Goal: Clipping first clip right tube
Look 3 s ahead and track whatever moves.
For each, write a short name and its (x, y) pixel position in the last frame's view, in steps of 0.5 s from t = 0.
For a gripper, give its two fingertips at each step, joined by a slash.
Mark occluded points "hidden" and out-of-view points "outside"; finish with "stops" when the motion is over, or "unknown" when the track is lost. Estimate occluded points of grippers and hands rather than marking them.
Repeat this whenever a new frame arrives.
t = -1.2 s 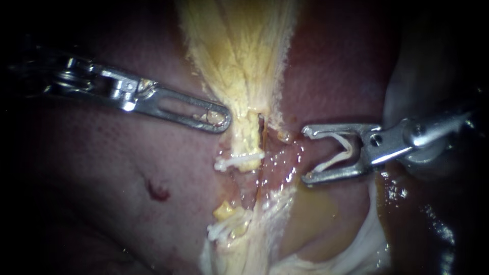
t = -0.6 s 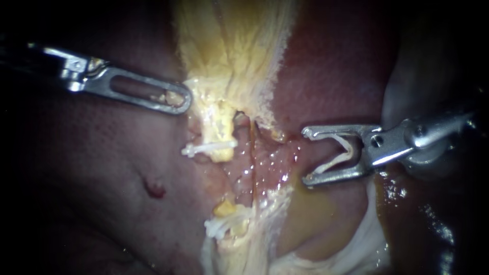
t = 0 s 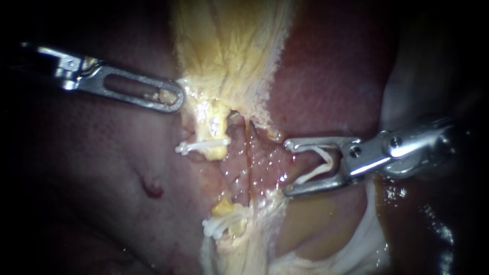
white surgical clip: (315, 163) (295, 172) (276, 182) (256, 191) (258, 200) (262, 206) (264, 205)
right gripper: (286, 144)/(284, 192) (266, 155)/(267, 199) (247, 165)/(249, 207) (228, 175)/(231, 215) (228, 185)/(230, 225) (228, 193)/(235, 232) (234, 197)/(238, 227)

